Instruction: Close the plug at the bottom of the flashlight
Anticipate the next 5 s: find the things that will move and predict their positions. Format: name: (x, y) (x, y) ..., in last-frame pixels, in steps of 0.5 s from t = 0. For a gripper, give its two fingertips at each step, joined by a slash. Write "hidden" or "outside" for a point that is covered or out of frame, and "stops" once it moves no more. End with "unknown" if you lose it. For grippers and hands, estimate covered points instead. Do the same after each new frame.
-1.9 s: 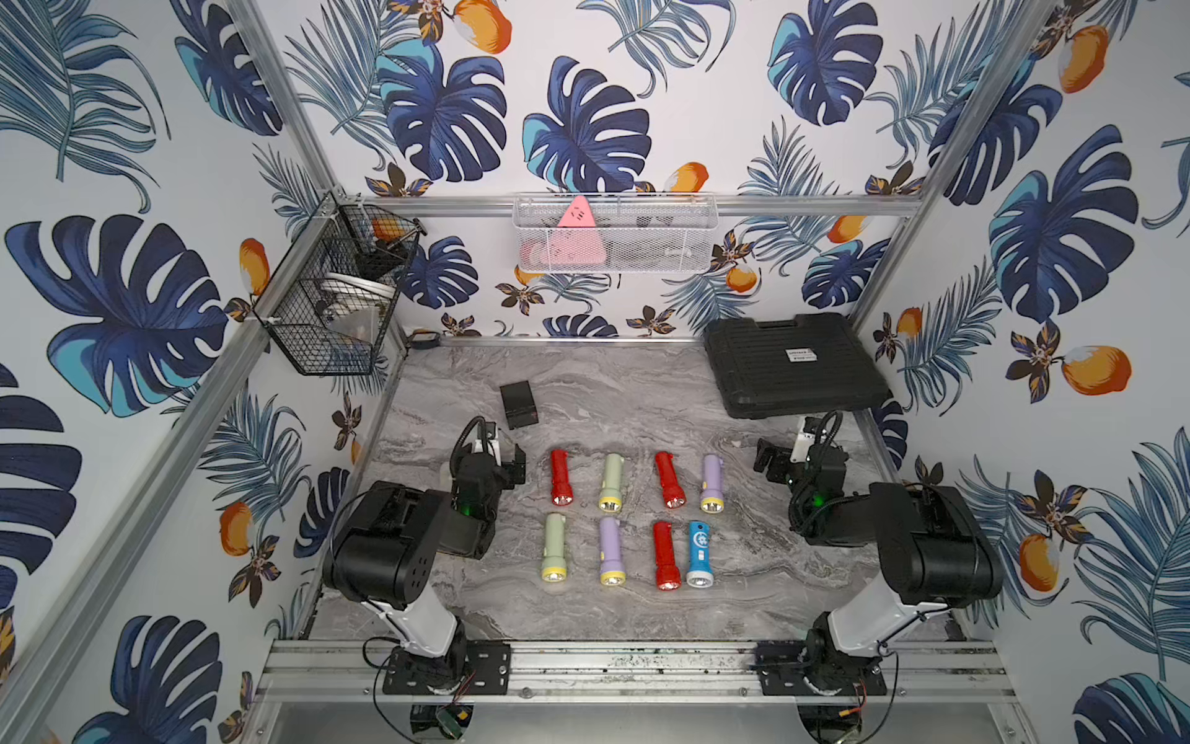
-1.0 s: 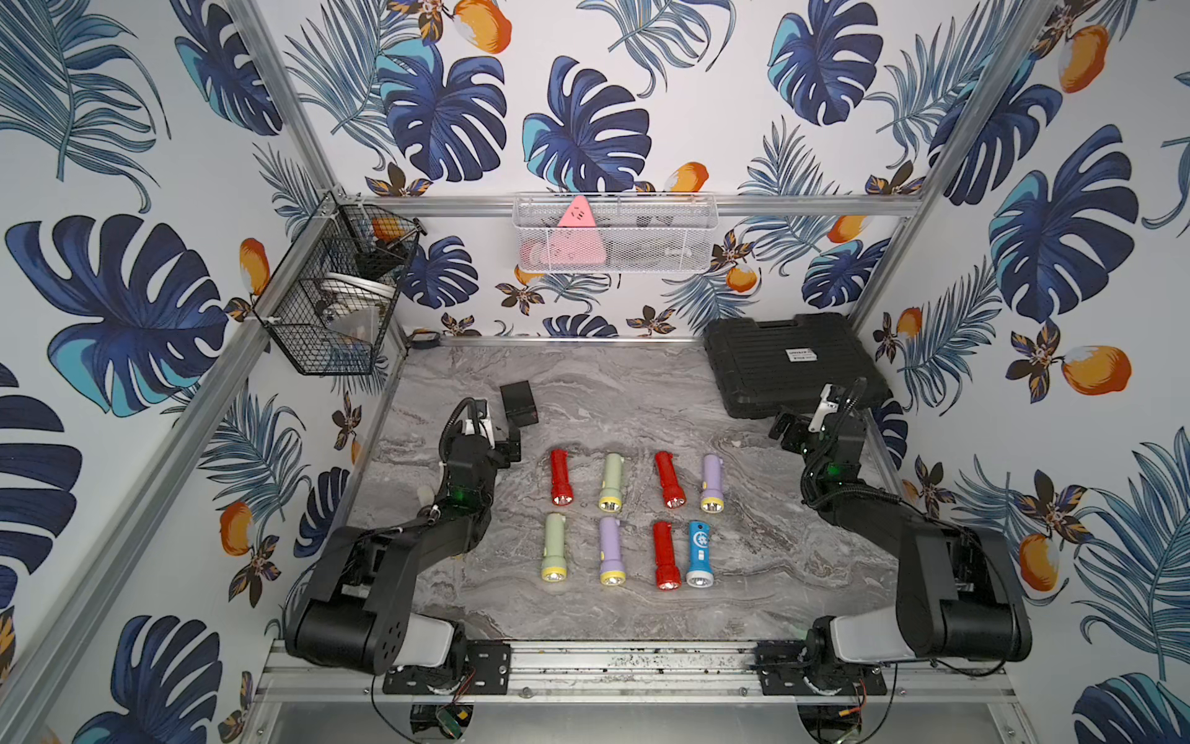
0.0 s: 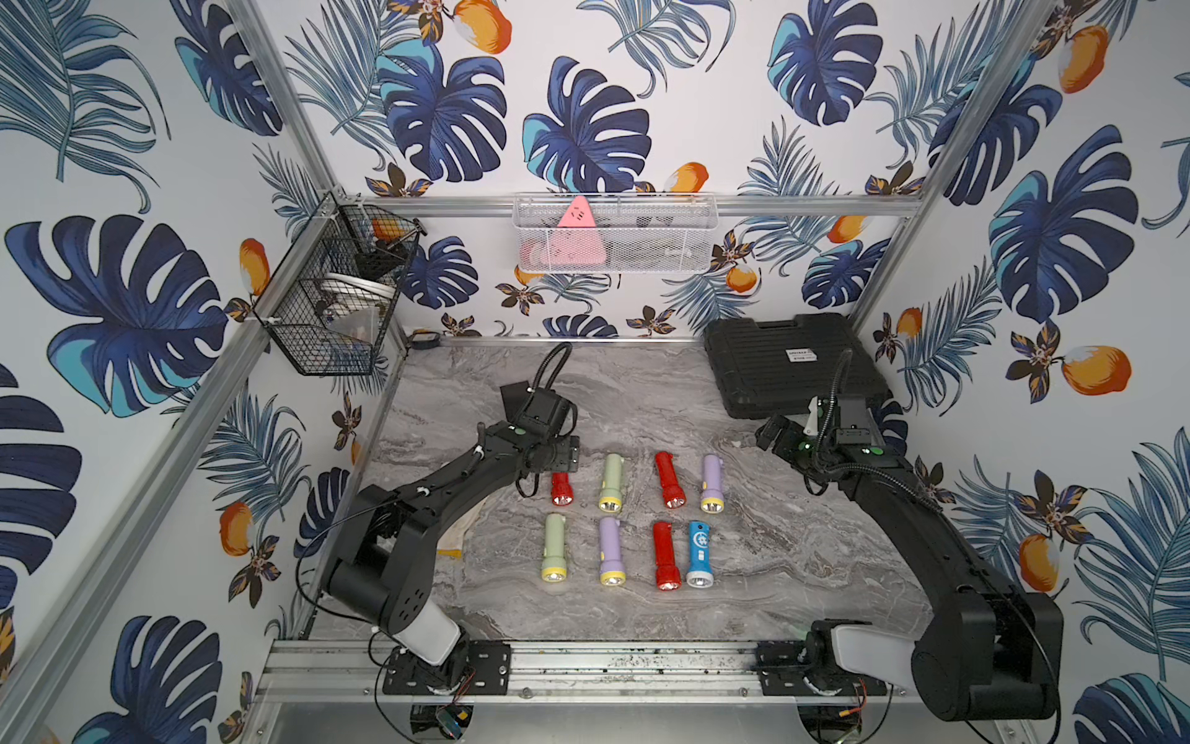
red flashlight: (560, 476) (560, 476) (560, 476) (558, 476) (572, 436) (588, 426) (593, 426) (599, 429) (609, 445) (616, 459) (617, 468)
robot's left gripper: (530, 451)/(571, 454) (541, 469)/(574, 473) (551, 467)/(576, 469) (555, 464)/(570, 466) (574, 414)/(591, 416) (590, 404)/(605, 413) (590, 400)/(607, 410) (608, 405)/(624, 418) (609, 418)/(618, 432) (630, 435)/(633, 451) (635, 447)/(635, 463)
robot's right gripper: (758, 433)/(797, 458) (753, 441)/(793, 464) (750, 442)/(791, 464) (750, 440)/(791, 462) (739, 418)/(778, 440) (697, 405)/(734, 420) (671, 411)/(703, 424) (660, 406)/(689, 414) (653, 410)/(669, 404) (634, 425)/(641, 412) (634, 440)/(639, 425)

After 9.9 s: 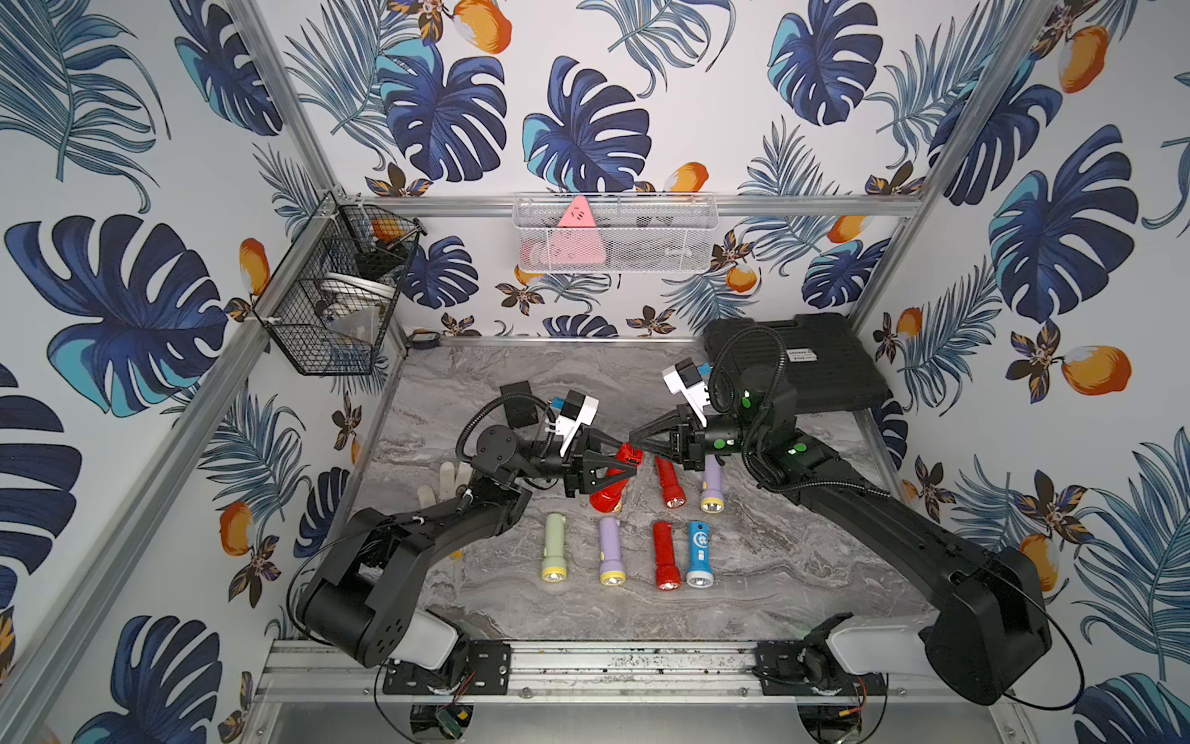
red flashlight: (615, 478) (617, 468) (610, 458) (590, 444) (564, 450) (555, 465) stops
robot's left gripper: (638, 455)/(636, 470) (637, 445)/(637, 459) (633, 442)/(632, 460) (608, 412)/(618, 423) (557, 437)/(574, 439) (553, 450)/(569, 450) (551, 451)/(575, 452) (550, 426)/(583, 427) (588, 449)/(621, 456) (607, 481)/(639, 492) (606, 472)/(634, 485)
robot's right gripper: (629, 443)/(629, 440) (635, 430)/(636, 429) (657, 404)/(680, 396) (708, 405)/(747, 418) (709, 414)/(747, 427) stops

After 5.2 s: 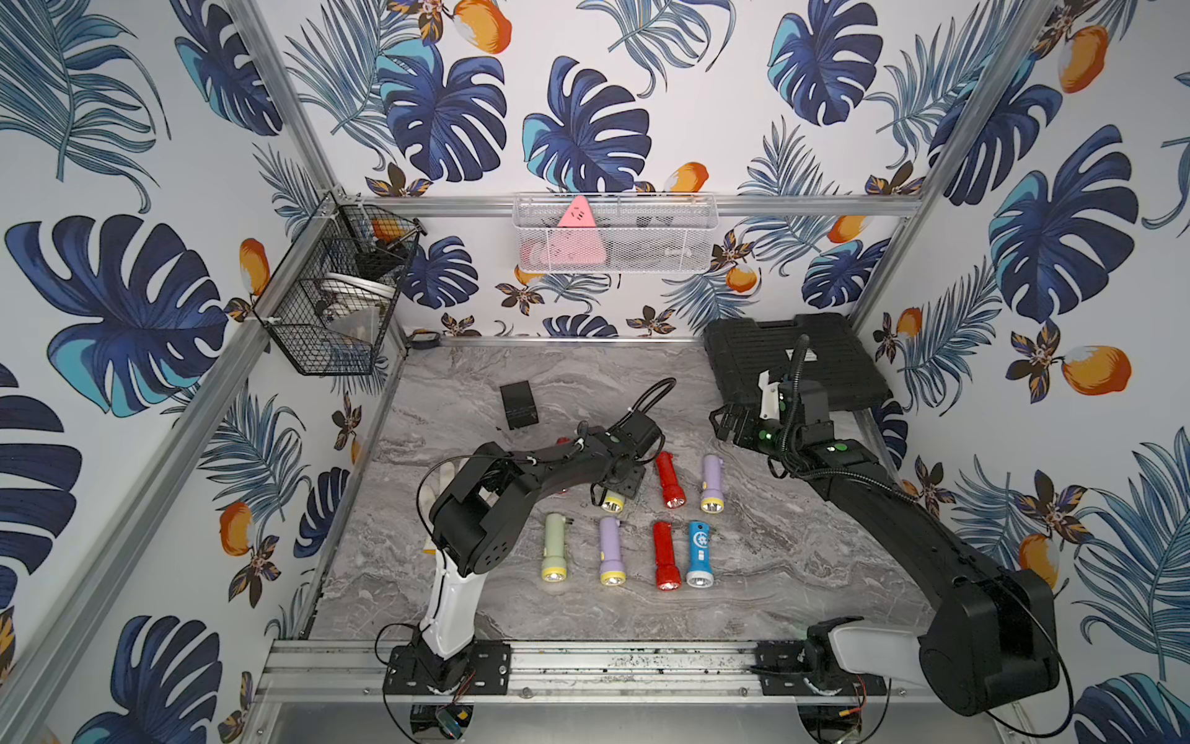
pale green flashlight: (617, 482) (617, 482) (622, 462) (634, 427) (627, 438) (621, 460) (627, 474) stops
robot's left gripper: (602, 472)/(629, 484) (610, 474)/(628, 482) (617, 453)/(632, 460) (634, 415)/(650, 424) (626, 432)/(639, 444) (630, 445)/(635, 463) (639, 458)/(641, 475) stops
robot's right gripper: (711, 415)/(750, 428) (711, 416)/(750, 428) (713, 413)/(754, 425) (724, 401)/(766, 414) (702, 388)/(737, 392) (666, 424)/(687, 410) (650, 450)/(658, 431) (642, 453)/(647, 437) (640, 453)/(644, 439) stops

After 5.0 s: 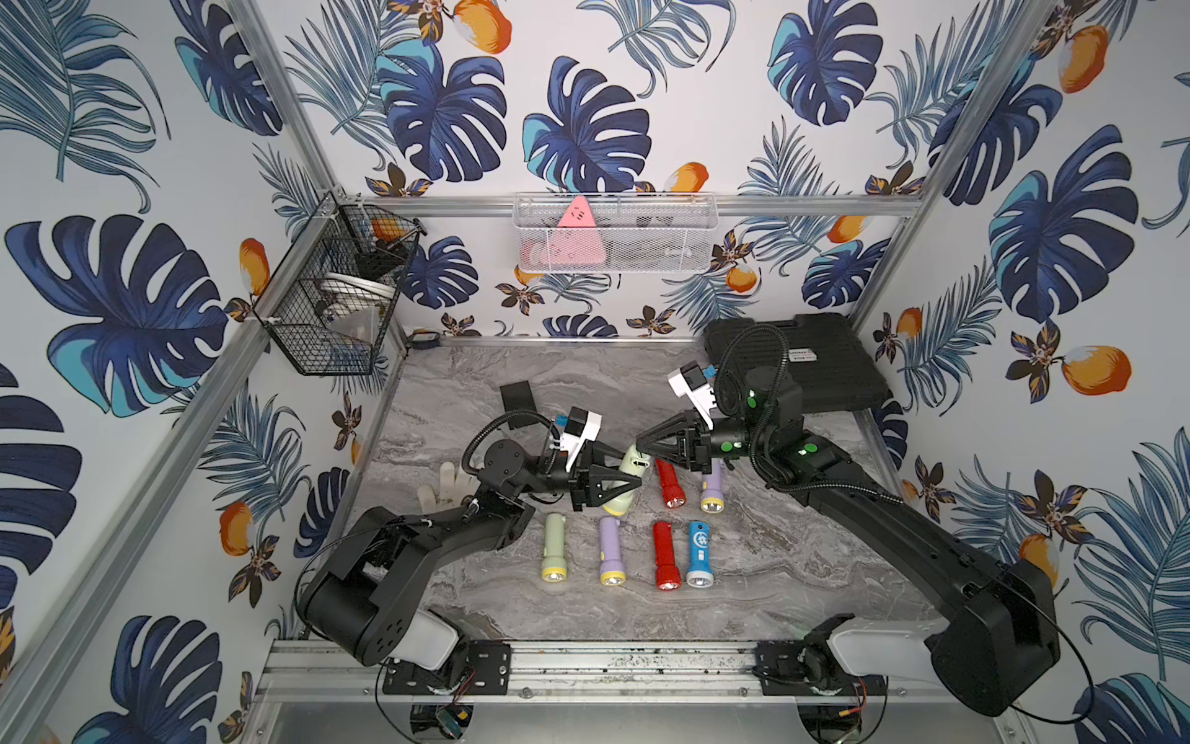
pale green flashlight: (627, 482) (627, 478) (628, 470) (628, 462) (622, 462) (612, 466) stops
robot's left gripper: (641, 465)/(641, 481) (642, 463)/(641, 478) (643, 455)/(643, 472) (642, 452)/(642, 469) (636, 432)/(647, 443) (605, 448)/(621, 452) (600, 460)/(616, 463) (601, 459)/(617, 462) (598, 443)/(627, 449) (640, 454)/(671, 464) (653, 473)/(684, 484)
robot's right gripper: (637, 448)/(637, 443) (636, 441)/(636, 439) (651, 417)/(655, 413) (662, 414)/(699, 404) (707, 421)/(749, 428) (709, 425)/(751, 434) (711, 426)/(752, 435) (711, 426)/(753, 435) (713, 424)/(755, 434) (728, 433)/(769, 450) (731, 441)/(773, 459)

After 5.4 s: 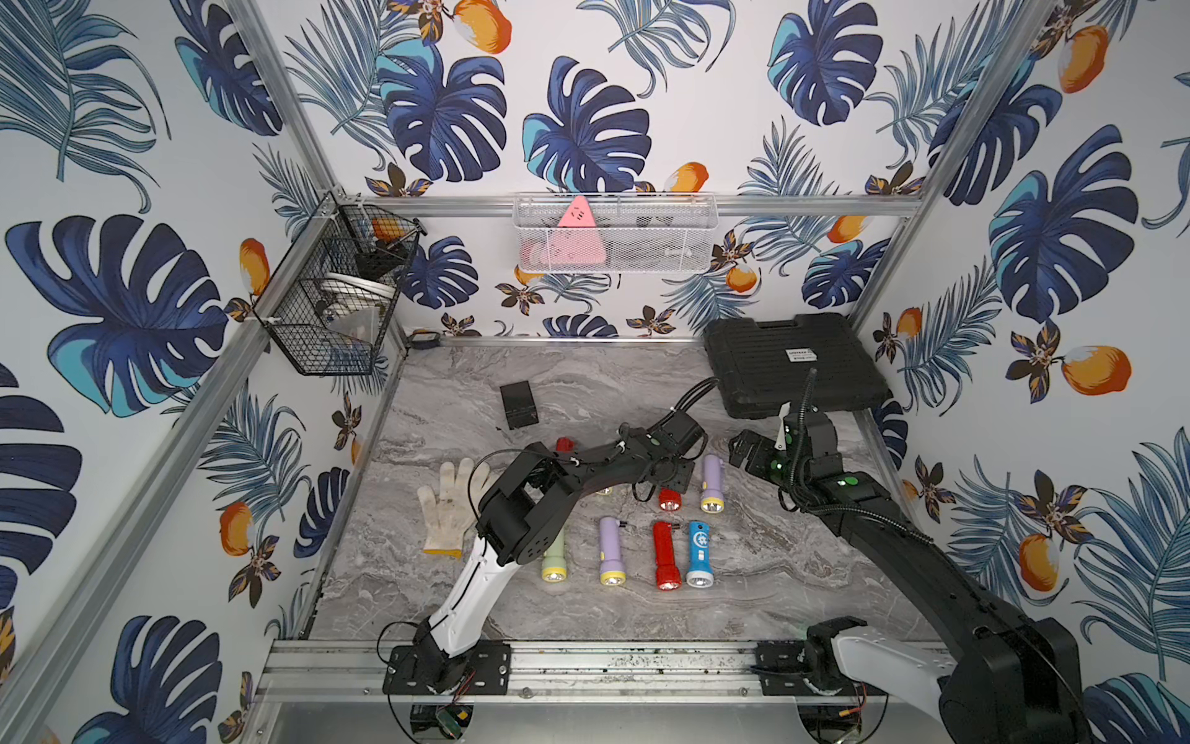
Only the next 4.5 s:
red flashlight: (669, 482) (663, 467) (657, 453) (646, 444) (617, 457) (614, 463) (616, 471) (617, 477) stops
robot's left gripper: (659, 472)/(684, 481) (668, 470)/(683, 475) (673, 422)/(689, 430) (654, 429)/(668, 440) (618, 436)/(628, 449) (624, 447)/(628, 464) (631, 458)/(632, 474) (633, 461)/(633, 477) (635, 465)/(634, 481) (636, 470)/(633, 487)
robot's right gripper: (732, 442)/(773, 460) (735, 440)/(776, 459) (742, 416)/(783, 435) (716, 403)/(750, 412) (674, 427)/(691, 415) (645, 441)/(653, 423) (642, 450)/(645, 433) (635, 456)/(637, 441) stops

